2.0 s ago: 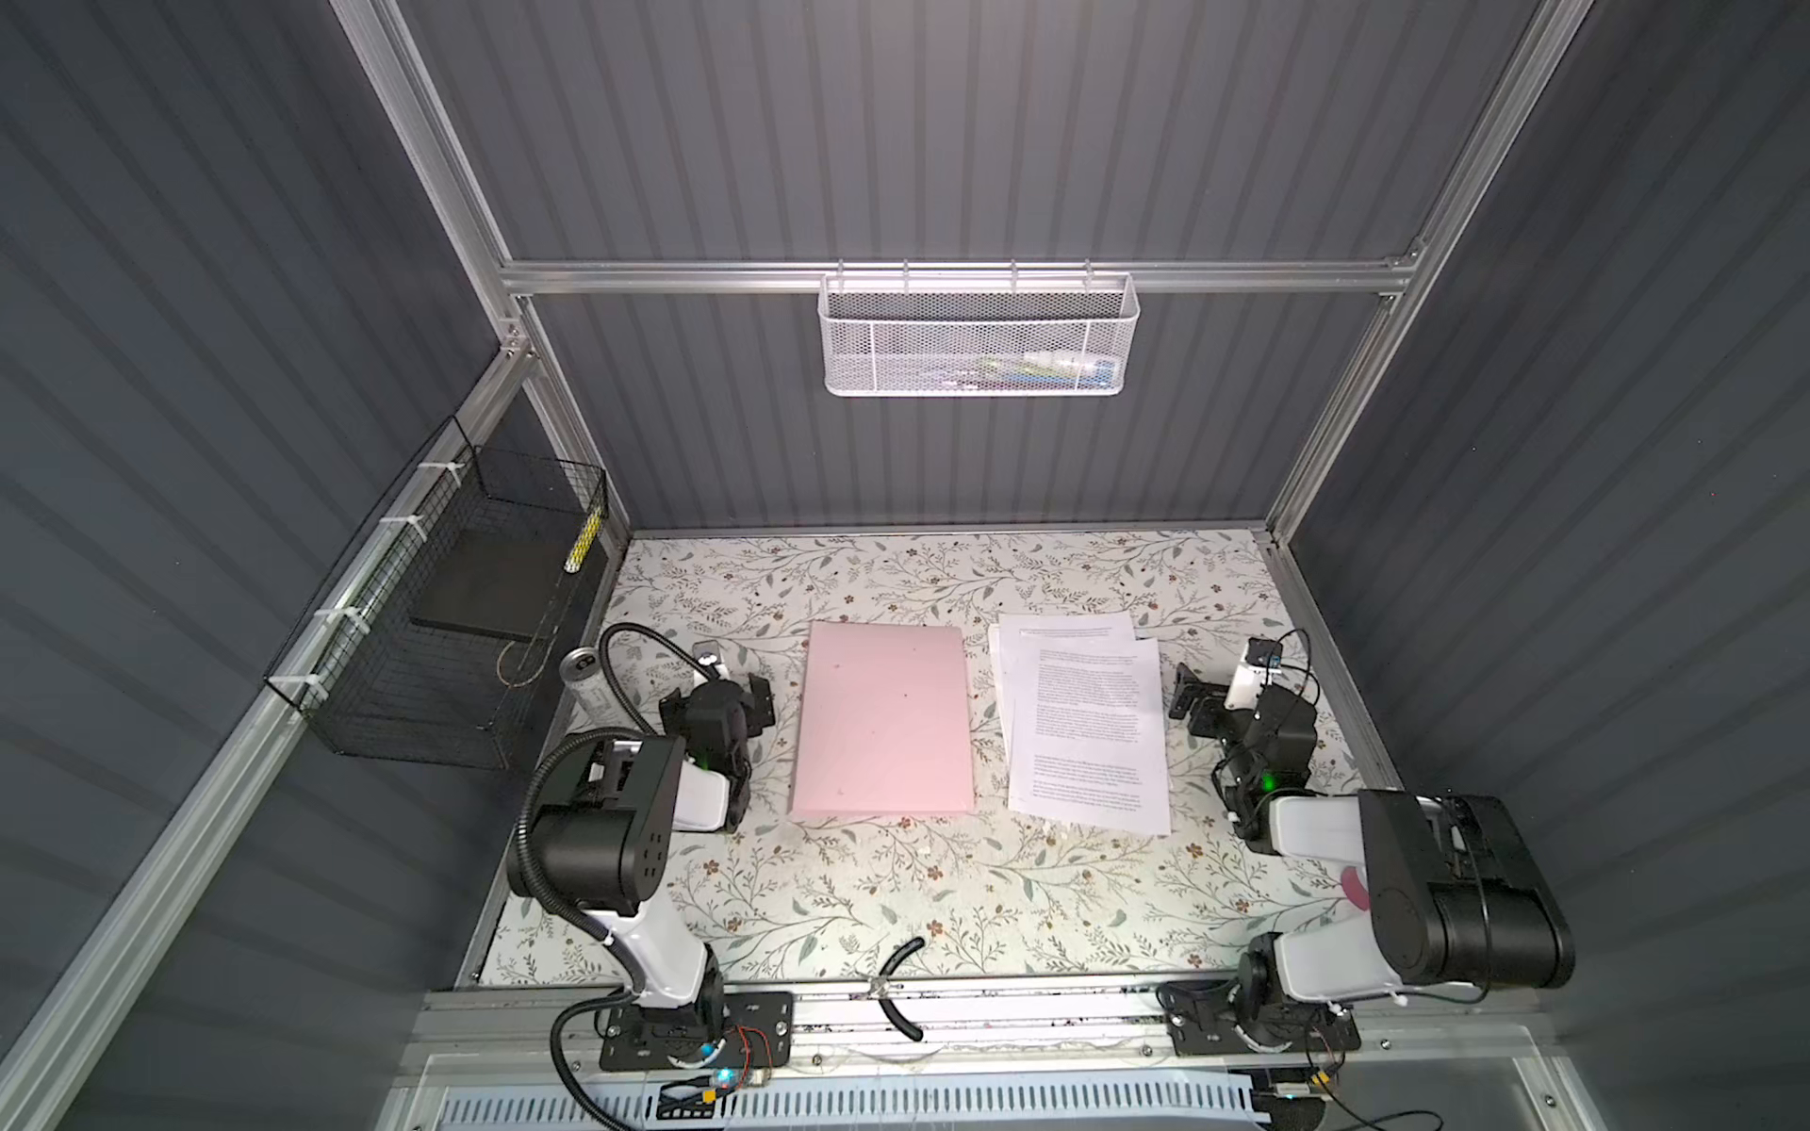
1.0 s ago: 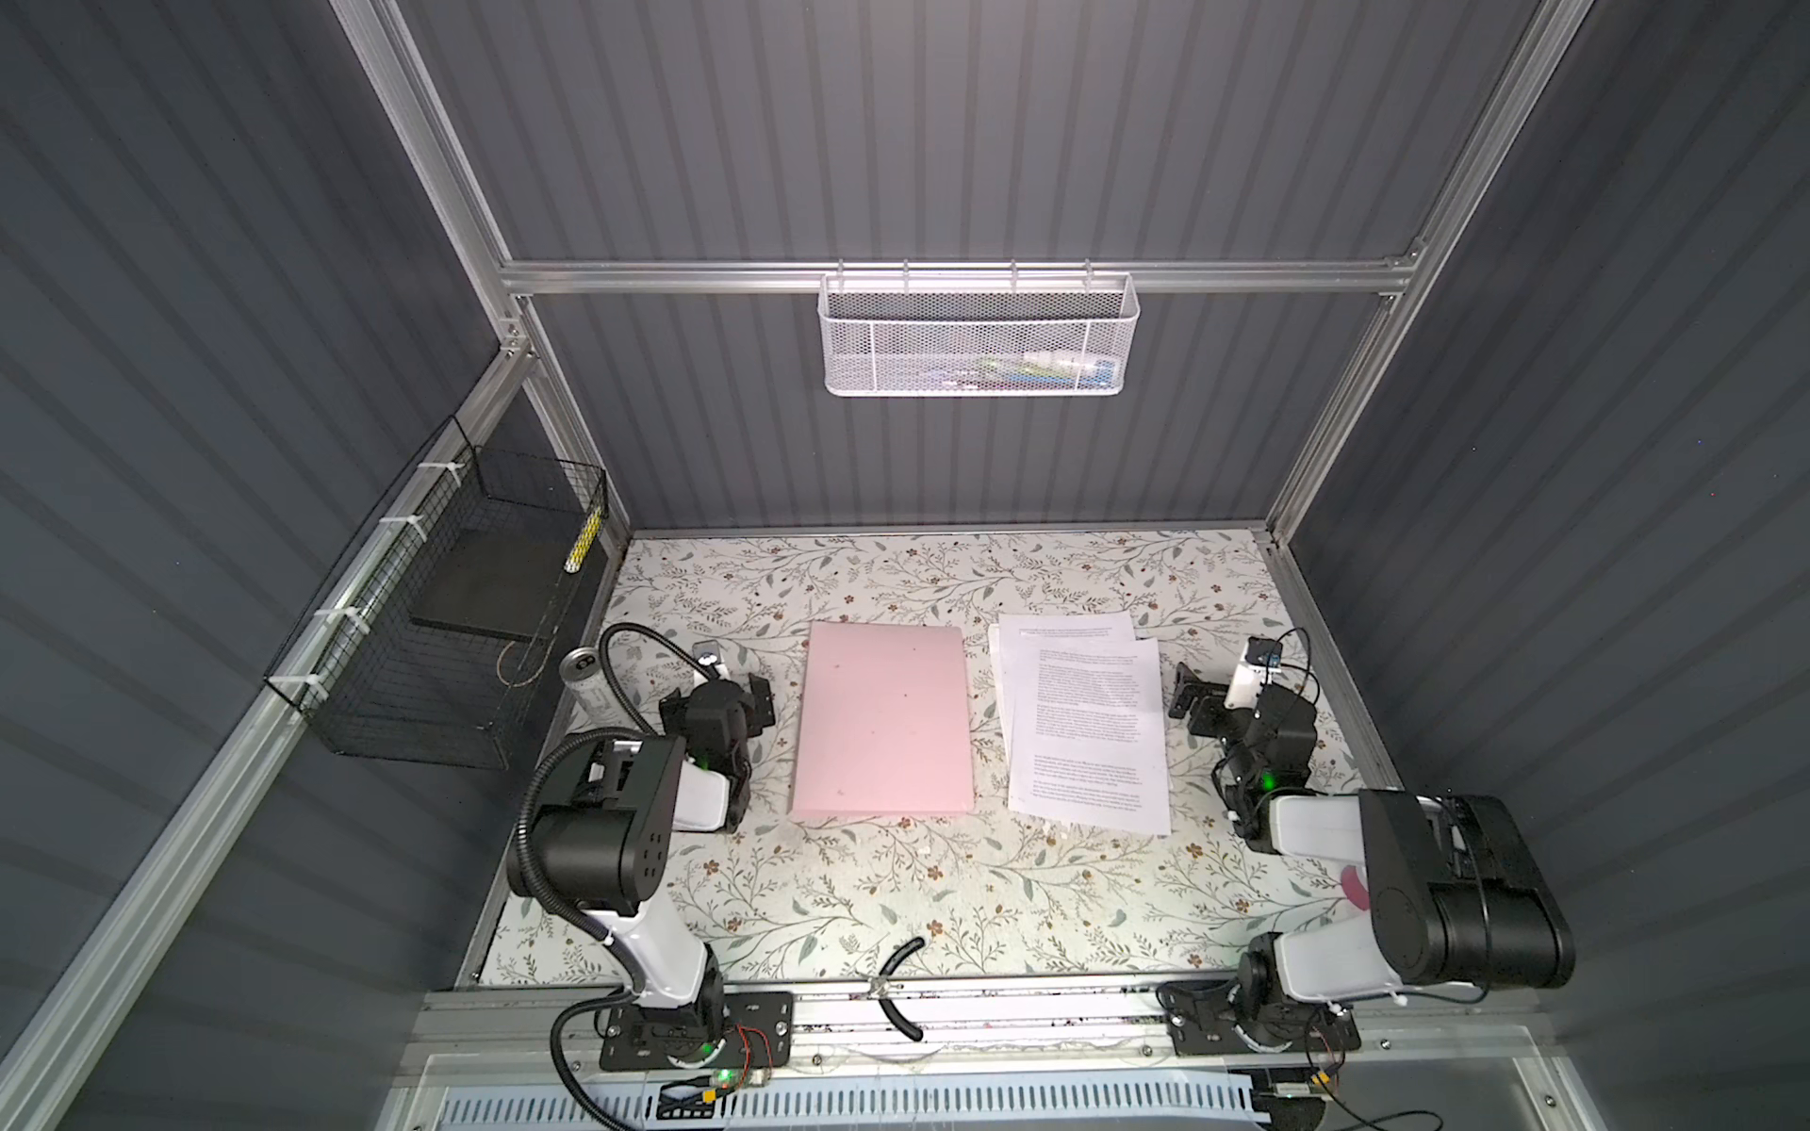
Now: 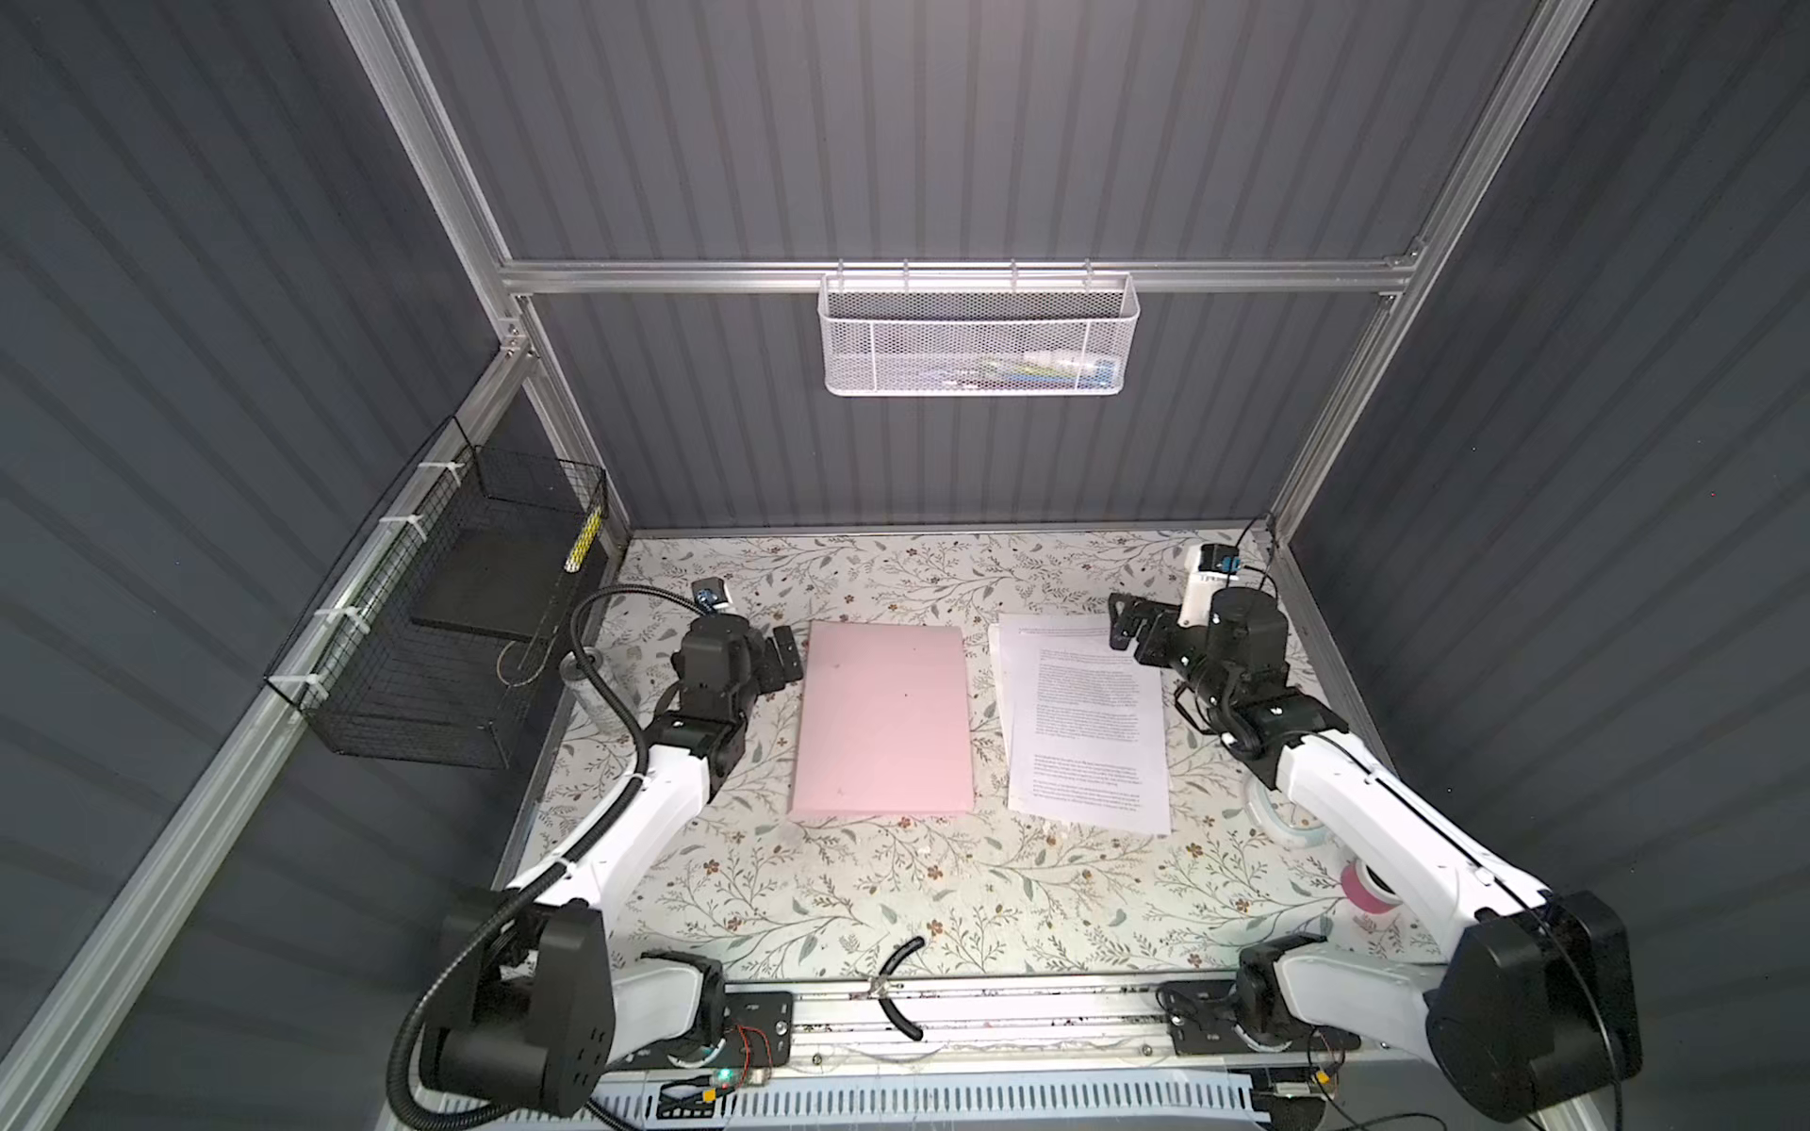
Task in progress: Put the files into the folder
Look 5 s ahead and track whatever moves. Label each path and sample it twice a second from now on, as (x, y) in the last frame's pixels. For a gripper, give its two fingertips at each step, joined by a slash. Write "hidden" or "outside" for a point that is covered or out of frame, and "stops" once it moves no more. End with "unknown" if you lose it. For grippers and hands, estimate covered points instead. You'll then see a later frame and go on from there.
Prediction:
robot's left gripper: (716, 648)/(786, 632) (789, 723)/(842, 712) (797, 769)/(842, 761) (793, 760)/(841, 750) (792, 762)/(840, 752) (795, 763)/(844, 753) (812, 759)/(860, 753) (812, 751)/(868, 747) (852, 744)/(922, 769) (877, 762)/(934, 800) (898, 751)/(929, 775)
robot's right gripper: (1115, 597)/(1179, 608) (1015, 683)/(1051, 696) (970, 712)/(990, 722) (957, 718)/(977, 729) (947, 720)/(966, 731) (934, 709)/(949, 718) (919, 711)/(928, 719) (906, 704)/(907, 704) (920, 706)/(921, 707) (934, 686)/(935, 687) (938, 699)/(939, 700)

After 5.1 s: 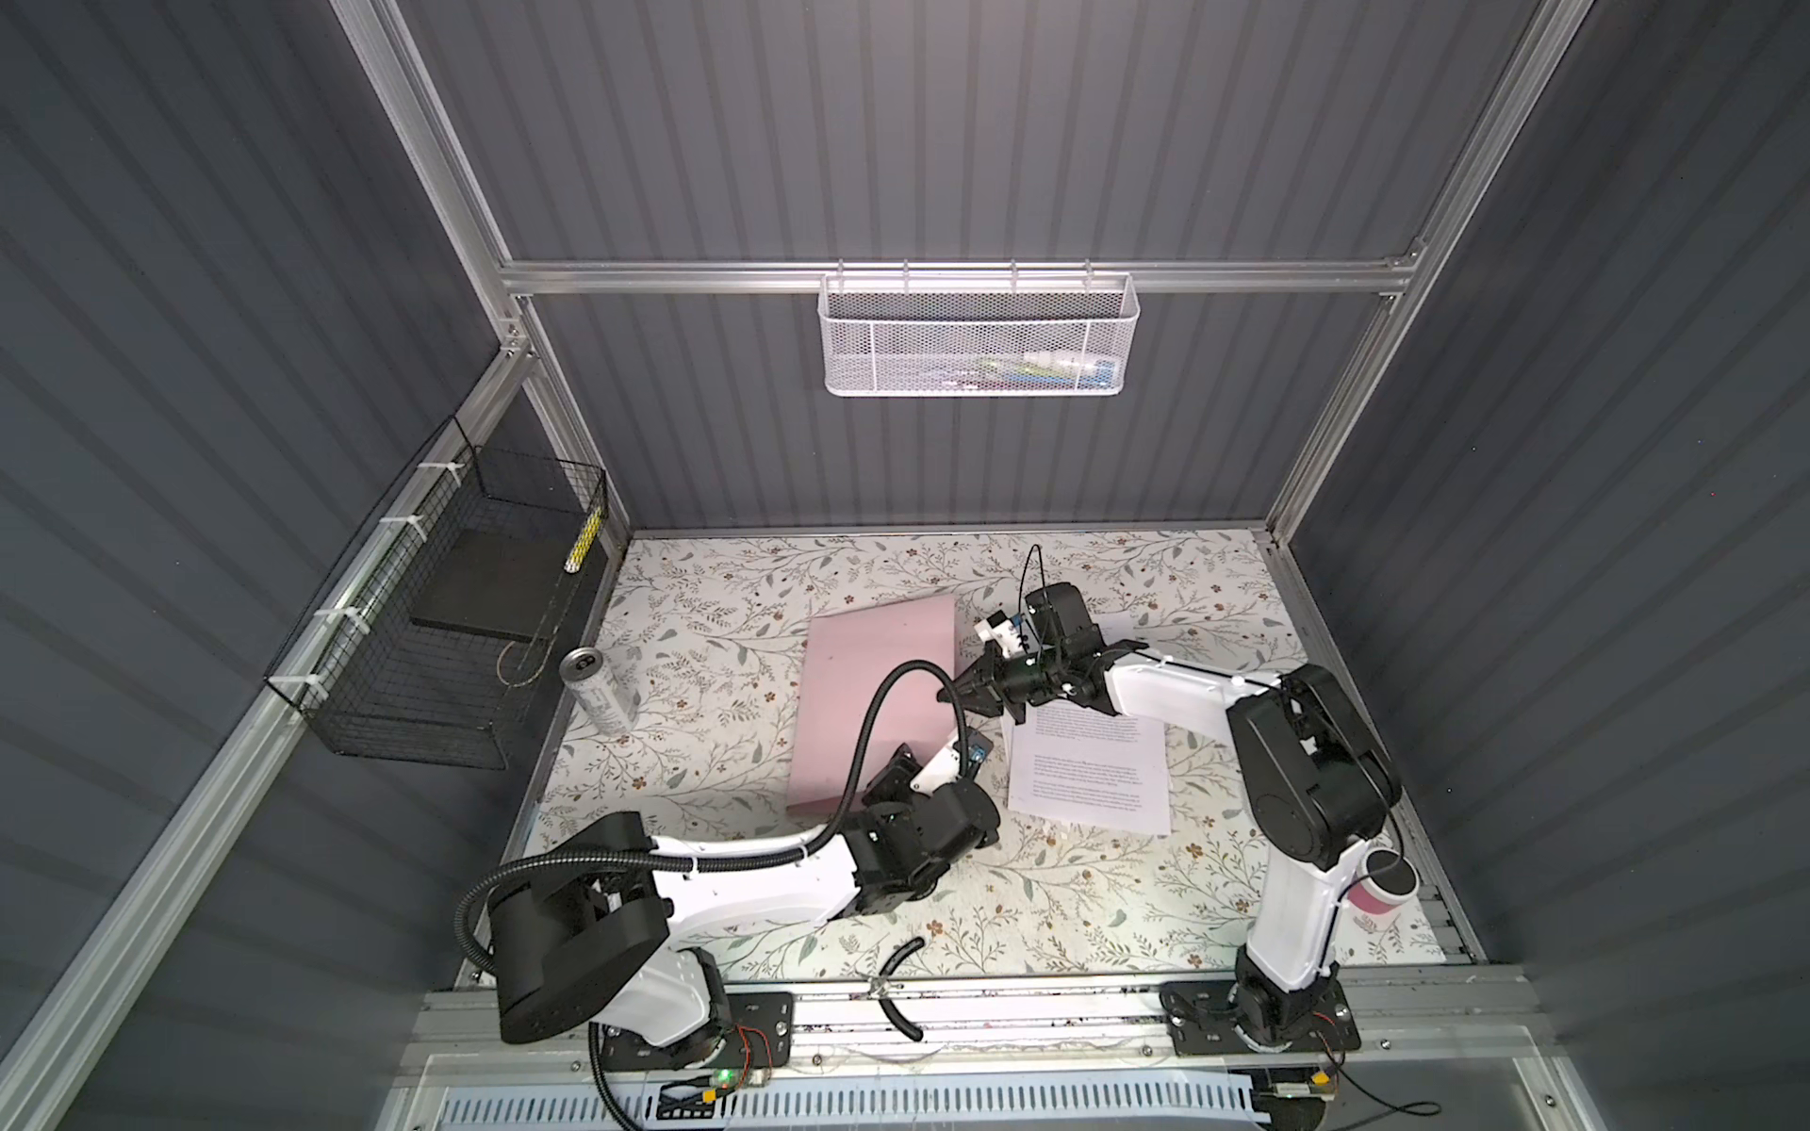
pink folder: (874, 704) (877, 701) (883, 699) (896, 703) (907, 720) (889, 729) (850, 735) stops
robot's left gripper: (902, 747)/(931, 769) (923, 750)/(924, 751) (907, 731)/(908, 731) (887, 712)/(888, 713) (858, 733)/(858, 733) (798, 734)/(799, 734) (641, 831)/(691, 785) (620, 772)/(678, 728) (781, 693)/(848, 678) (780, 713)/(834, 697) (787, 722)/(833, 705)
robot's right gripper: (938, 699)/(939, 700) (939, 698)/(940, 699) (937, 674)/(956, 699) (962, 643)/(978, 667) (925, 705)/(935, 713) (941, 733)/(949, 737) (946, 747)/(953, 750) (843, 723)/(859, 723) (796, 756)/(815, 755) (861, 762)/(879, 765) (901, 757)/(919, 762)

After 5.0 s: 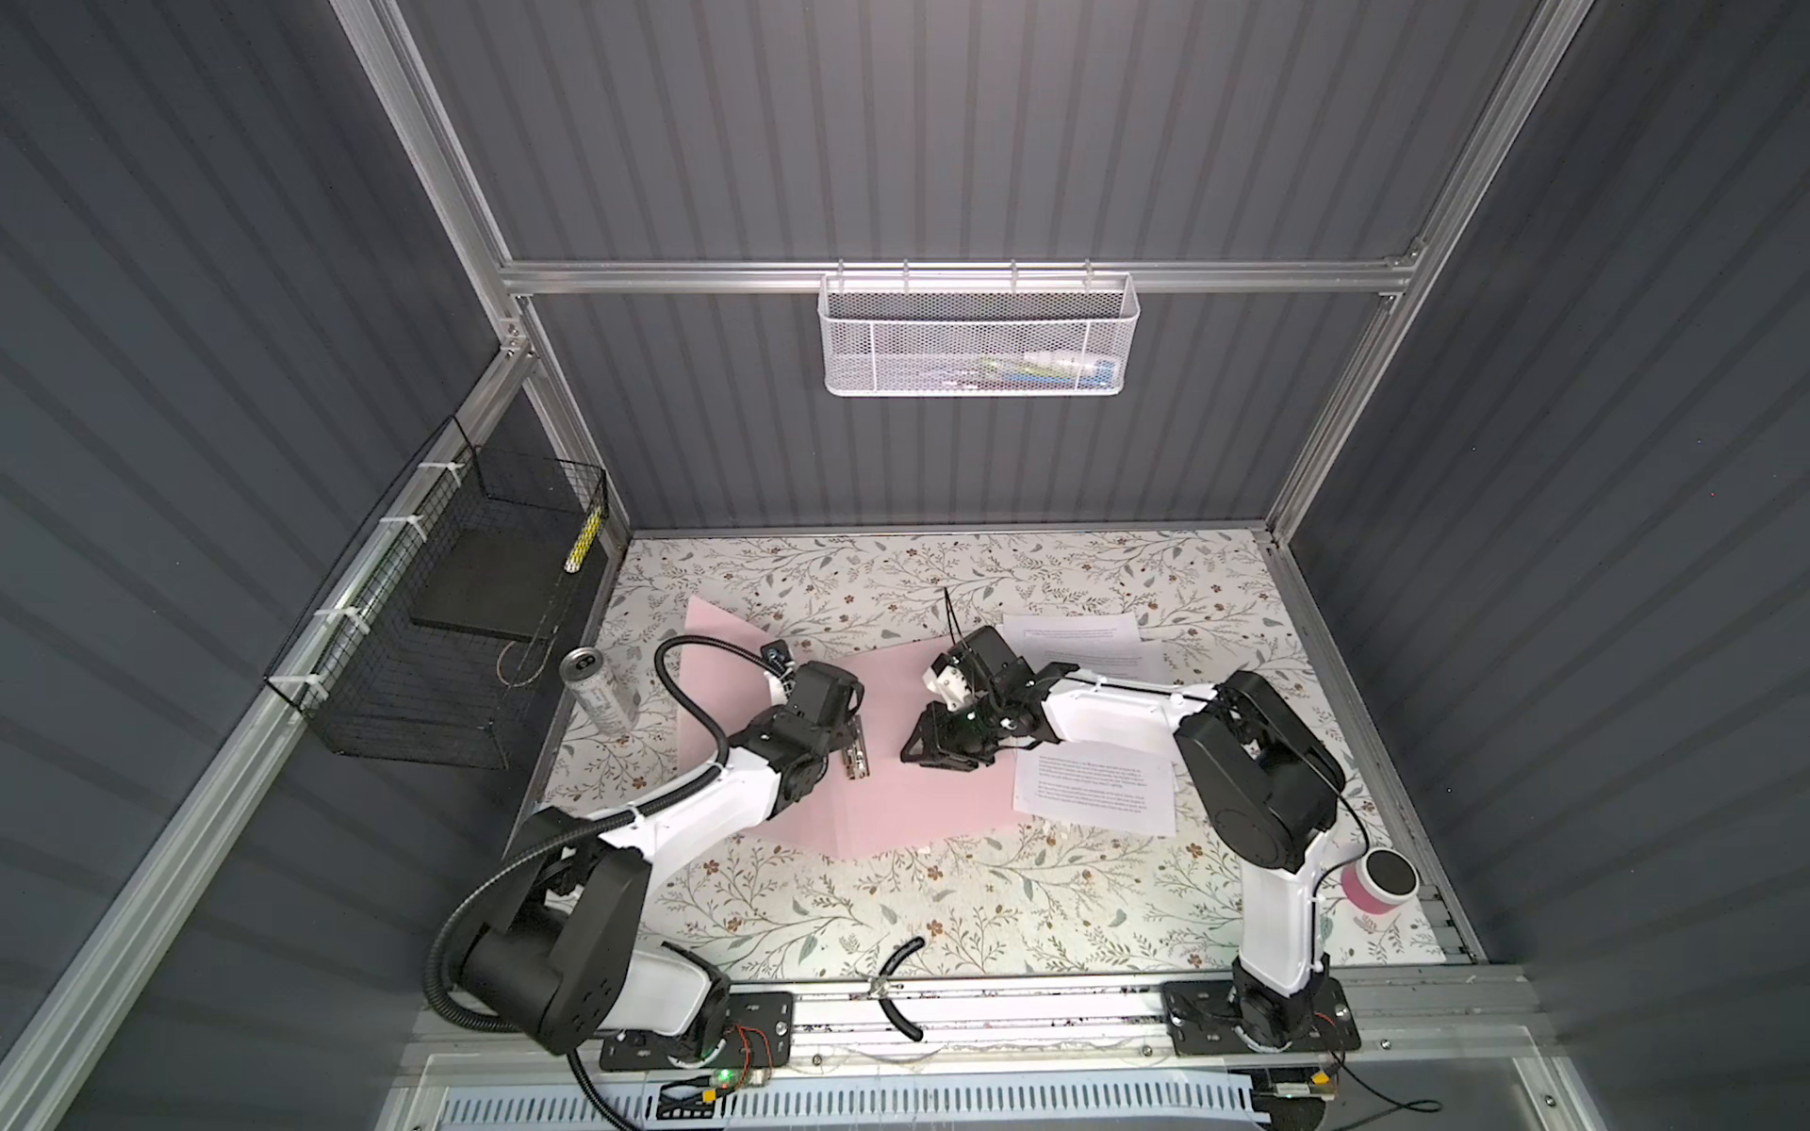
pink folder: (837, 741) (832, 757) (834, 752) (834, 742) (845, 742) (860, 739) (871, 739) stops
robot's left gripper: (787, 722)/(833, 705) (808, 716)/(847, 702) (841, 661)/(874, 650) (839, 650)/(881, 639) (761, 623)/(814, 605) (733, 685)/(787, 664) (743, 697)/(796, 677) (761, 693)/(812, 675) (803, 696)/(849, 683) (821, 691)/(866, 680) (827, 691)/(870, 680)
robot's right gripper: (901, 757)/(919, 762) (921, 765)/(940, 771) (918, 768)/(935, 774) (896, 742)/(922, 745) (860, 725)/(899, 714) (837, 744)/(870, 723) (854, 736)/(886, 713) (883, 735)/(917, 714) (1103, 714)/(1142, 722) (1172, 722)/(1202, 741) (1152, 711)/(1176, 731)

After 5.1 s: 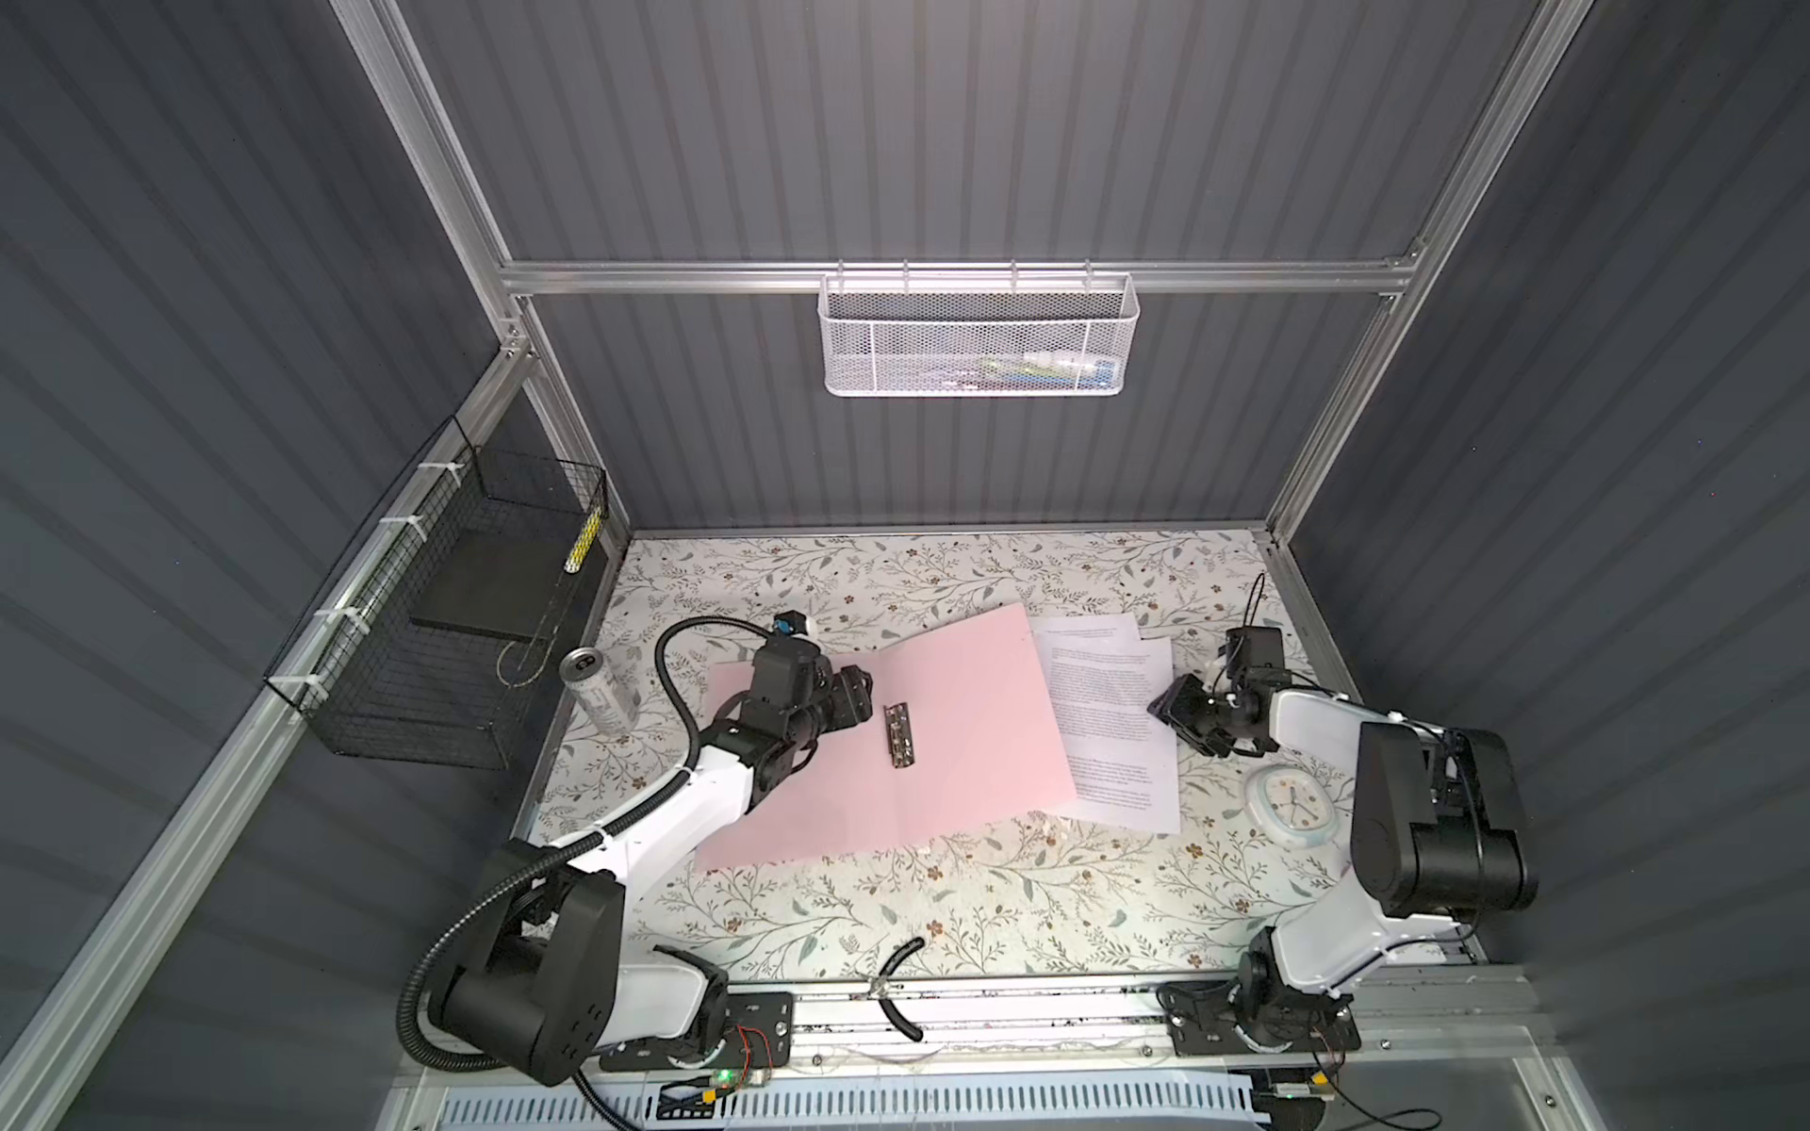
robot's right gripper: (1150, 708)/(1173, 728) (1148, 707)/(1160, 718) (1149, 711)/(1163, 724) (1151, 648)/(1174, 667) (1132, 652)/(1153, 671) (1117, 648)/(1140, 664) (1141, 693)/(1171, 711) (1142, 789)/(1170, 809) (1133, 794)/(1160, 815) (1136, 806)/(1143, 811) (1139, 808)/(1140, 809)

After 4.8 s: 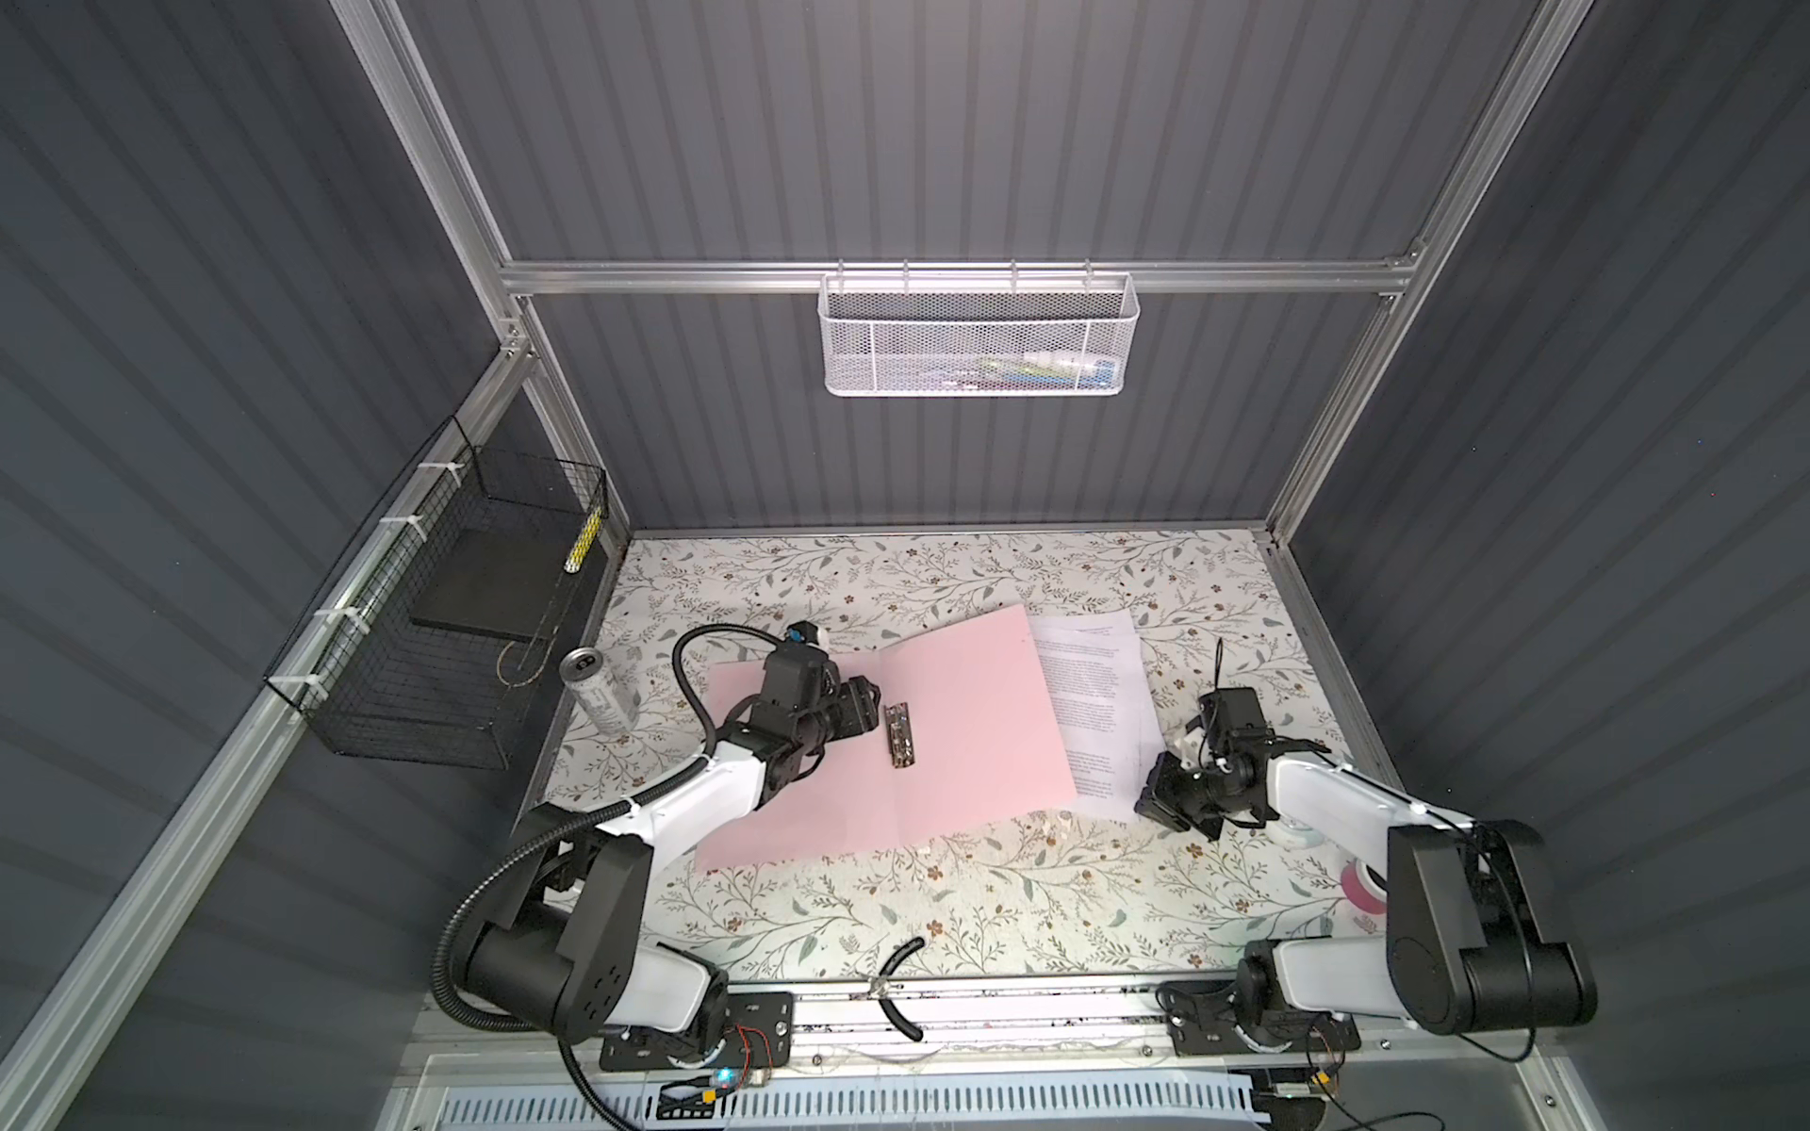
printed white sheet: (1083, 724) (1080, 721) (1080, 721) (1080, 721) (1080, 721) (1080, 720) (1077, 715) (1077, 707) (1095, 668) (1088, 577) (975, 553)
robot's left gripper: (838, 702)/(879, 692) (838, 702)/(879, 692) (854, 694)/(895, 687) (956, 708)/(991, 709) (965, 709)/(998, 710) (969, 707)/(1000, 707) (971, 708)/(1001, 709) (973, 708)/(1002, 709) (947, 687)/(986, 688) (822, 660)/(875, 653) (772, 694)/(830, 681)
robot's right gripper: (1138, 809)/(1139, 810) (1148, 742)/(1150, 743) (1130, 735)/(1151, 751) (1136, 737)/(1157, 752) (1132, 738)/(1152, 753) (1119, 731)/(1136, 746) (1112, 727)/(1126, 742) (1108, 727)/(1111, 730) (1120, 654)/(1121, 655) (1078, 546)/(1080, 546) (990, 541)/(990, 541)

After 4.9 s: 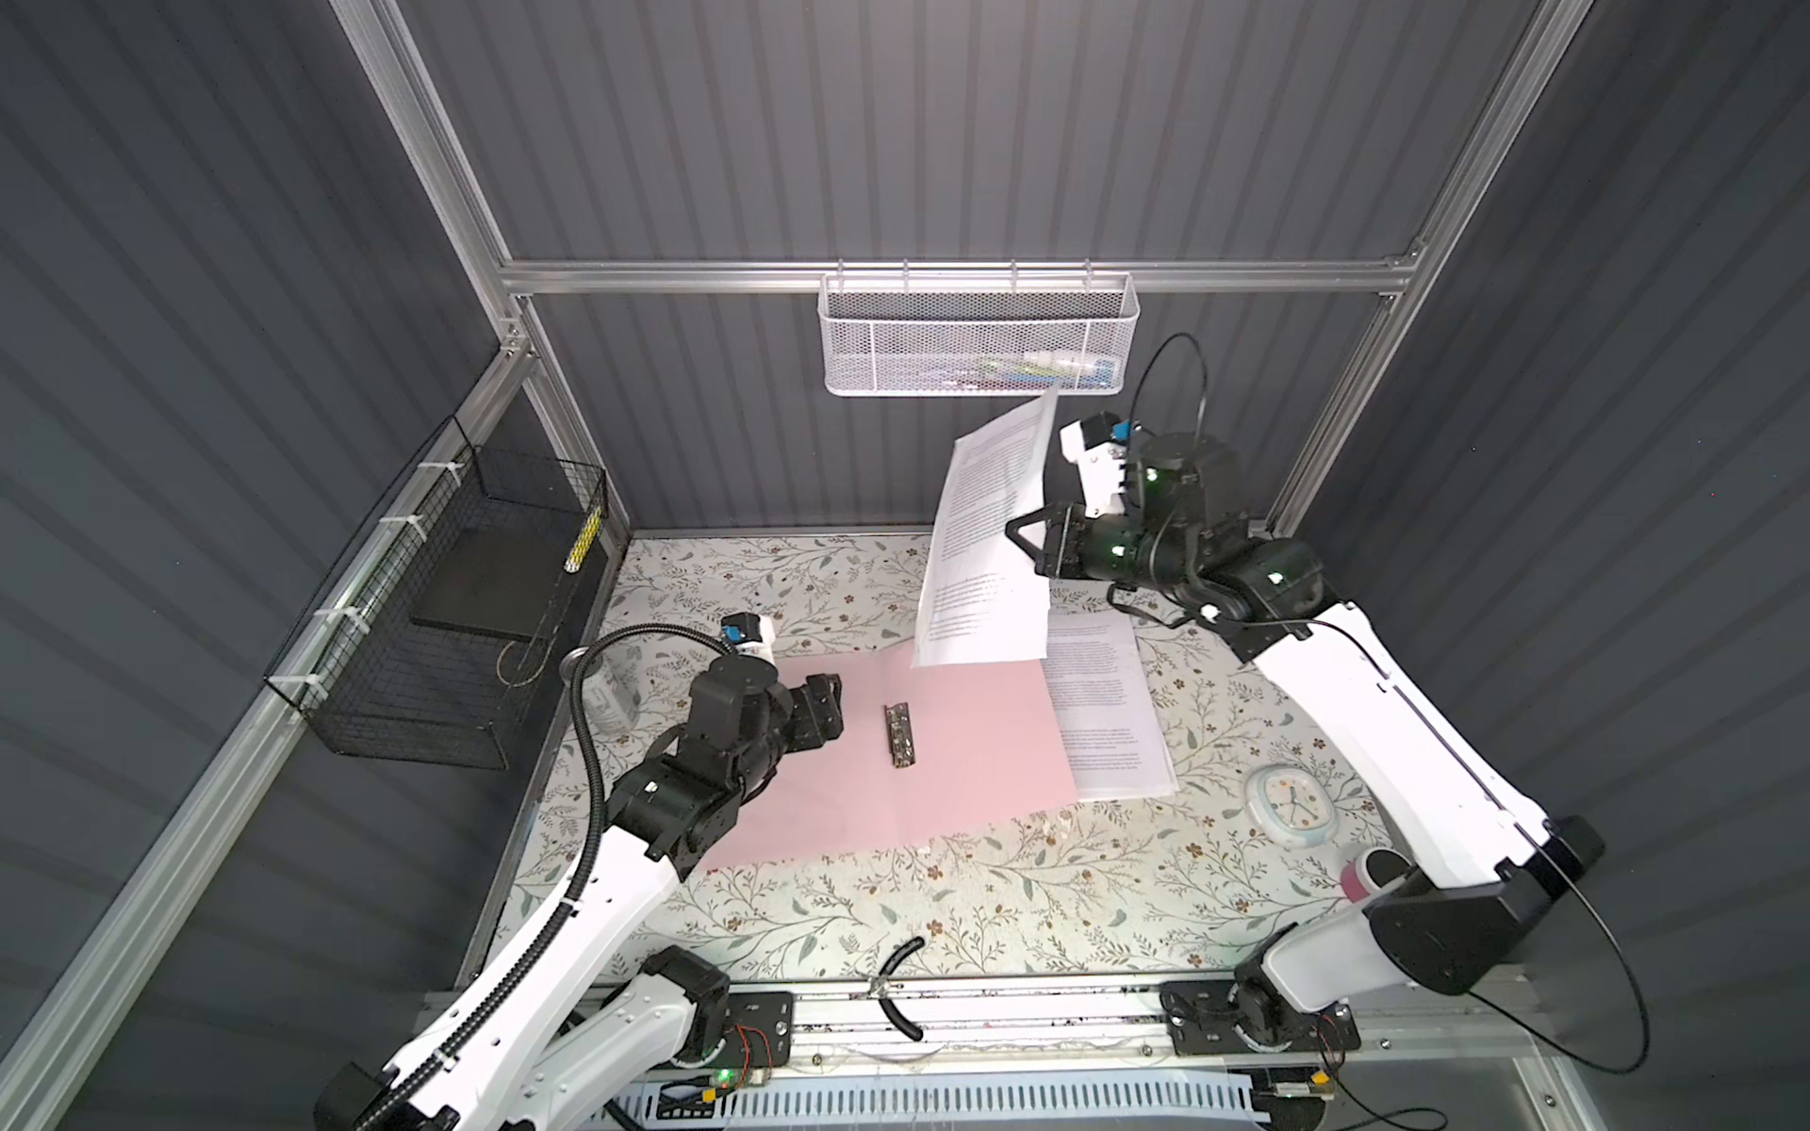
printed white sheet: (987, 540) (899, 633) (894, 698) (879, 703) (862, 711) (838, 720) (815, 736) (801, 750) stops
robot's left gripper: (778, 693)/(835, 681) (769, 674)/(819, 656) (802, 662)/(848, 645) (798, 668)/(850, 649) (795, 675)/(848, 655) (791, 680)/(845, 659) stops
robot's right gripper: (1008, 529)/(1009, 529) (909, 611)/(910, 611) (905, 673)/(906, 673) (905, 687)/(906, 687) (894, 694)/(895, 695) (878, 702)/(879, 702) (853, 728)/(854, 728) (843, 730)/(844, 730) (834, 733)/(848, 739) (827, 717)/(848, 724) (819, 692)/(836, 698)

